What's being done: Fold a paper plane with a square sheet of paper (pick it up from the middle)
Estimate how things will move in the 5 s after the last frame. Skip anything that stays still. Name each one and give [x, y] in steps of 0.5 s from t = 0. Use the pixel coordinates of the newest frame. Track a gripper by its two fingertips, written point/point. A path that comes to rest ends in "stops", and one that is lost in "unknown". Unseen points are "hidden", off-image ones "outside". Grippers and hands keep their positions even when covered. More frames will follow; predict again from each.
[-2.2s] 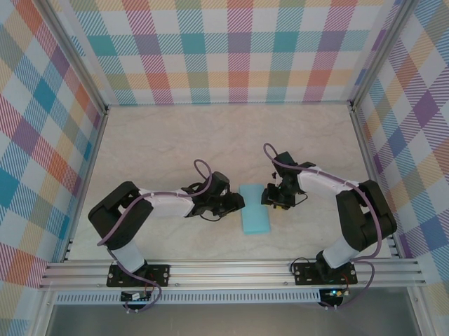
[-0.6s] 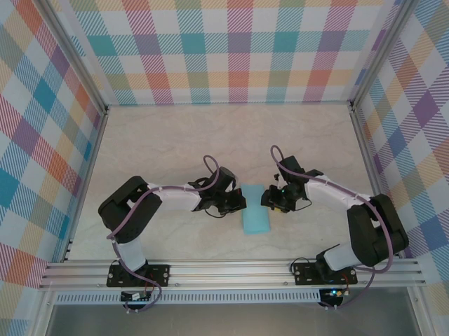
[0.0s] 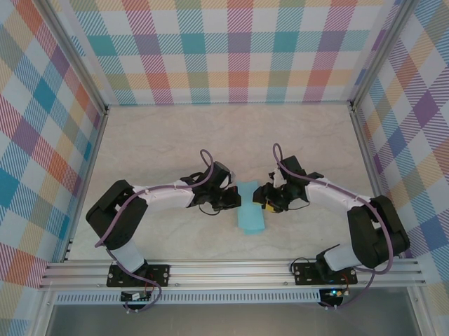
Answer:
light blue folded paper: [250, 207] [251, 207] [250, 207] [247, 198] [241, 199] [239, 204] [237, 205] stops
robot's left gripper: [240, 204]/[240, 204] [241, 204]/[241, 204] [241, 203]/[241, 203] [237, 194]/[237, 194] [230, 195]/[230, 195] [231, 201]/[231, 201] [231, 203]/[231, 203] [231, 203]/[231, 203] [230, 202]/[230, 202] [230, 202]/[230, 202] [226, 202]/[230, 200]
robot's right gripper: [253, 202]/[262, 207] [254, 205]/[263, 210] [251, 206]/[256, 208] [249, 199]/[251, 201] [241, 199]/[244, 202] [245, 207]/[255, 213] [240, 220]/[252, 216] [225, 229]/[237, 220] [227, 225]/[235, 220] [233, 222]/[236, 220] [233, 220]/[233, 220]

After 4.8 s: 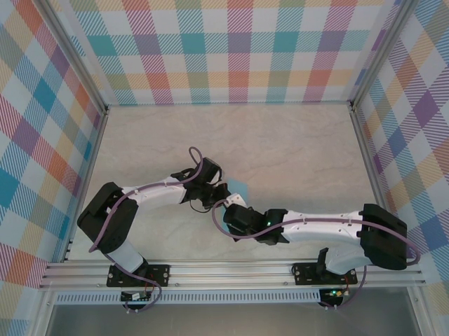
robot's left gripper: [230, 202]/[230, 202] [213, 197]/[226, 193] [206, 205]/[216, 201] [213, 204]/[221, 201] [216, 210]/[224, 208] [219, 211]/[226, 209] [221, 209]/[227, 207] stops
robot's right gripper: [233, 221]/[233, 221] [231, 217]/[231, 217] [234, 217]/[234, 217] [240, 216]/[240, 216] [240, 214]/[241, 214] [240, 212]/[240, 212] stops

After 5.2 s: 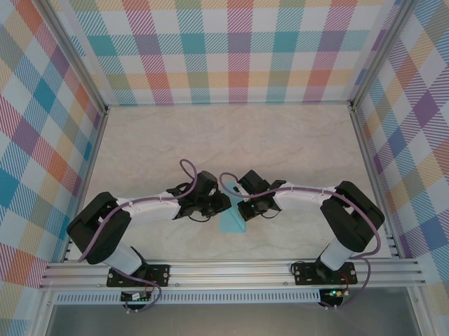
robot's right gripper: [243, 212]/[244, 212] [243, 212]/[244, 212] [243, 212]/[244, 212] [242, 213]/[245, 211] [237, 210]/[241, 209] [232, 220]/[235, 219] [235, 221]/[237, 221] [237, 223]/[240, 222] [238, 224]/[241, 224] [235, 227]/[238, 227] [239, 229]/[242, 229]

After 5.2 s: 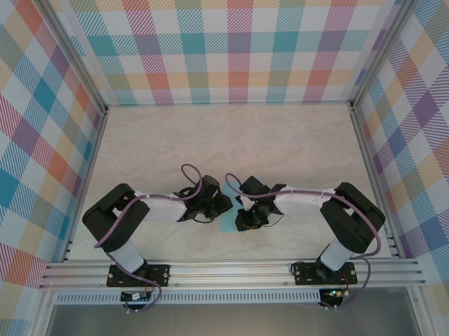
robot's left gripper: [228, 208]/[231, 206] [229, 208]/[232, 207] [230, 209]/[233, 207] [230, 209]/[233, 207] [230, 209]/[233, 207] [230, 207]/[233, 205] [233, 208]/[234, 207] [237, 216]/[239, 215] [233, 213]/[235, 212] [229, 206]/[231, 205] [220, 197]/[223, 195]

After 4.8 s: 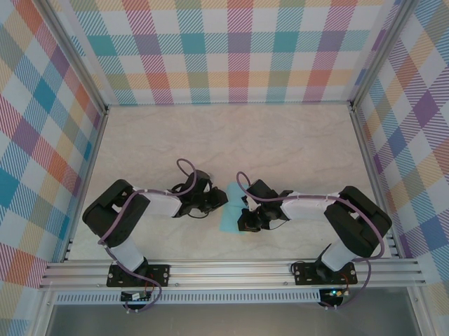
robot's left gripper: [224, 201]/[226, 200] [222, 193]/[225, 192] [231, 207]/[234, 206] stops
robot's right gripper: [240, 230]/[241, 230] [240, 230]/[241, 230] [241, 229]/[242, 229] [232, 218]/[234, 218] [231, 222]/[232, 222] [232, 223]/[234, 223] [237, 227]/[240, 228] [245, 234]/[249, 235] [232, 215]/[235, 215] [233, 219]/[235, 220] [239, 229]/[243, 230]

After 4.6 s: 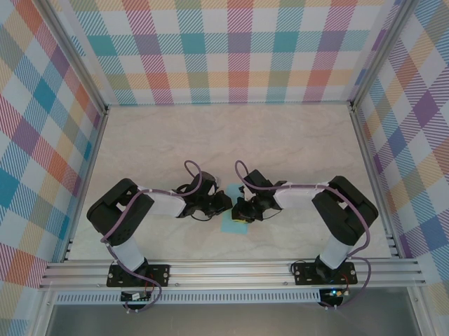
robot's left gripper: [231, 207]/[232, 207] [231, 207]/[232, 207] [225, 204]/[228, 203] [223, 206]/[226, 205] [226, 210]/[228, 209] [228, 210]/[230, 209] [228, 211]/[230, 210] [228, 211]/[230, 210] [227, 210]/[229, 209] [226, 210]/[228, 208] [222, 204]/[226, 203]
robot's right gripper: [233, 220]/[235, 220] [242, 231]/[246, 232] [249, 214]/[260, 217] [240, 212]/[253, 215] [237, 210]/[249, 213] [236, 210]/[247, 213] [236, 209]/[247, 213] [236, 209]/[247, 213] [234, 208]/[244, 213] [236, 212]/[243, 215] [237, 213]/[240, 214]

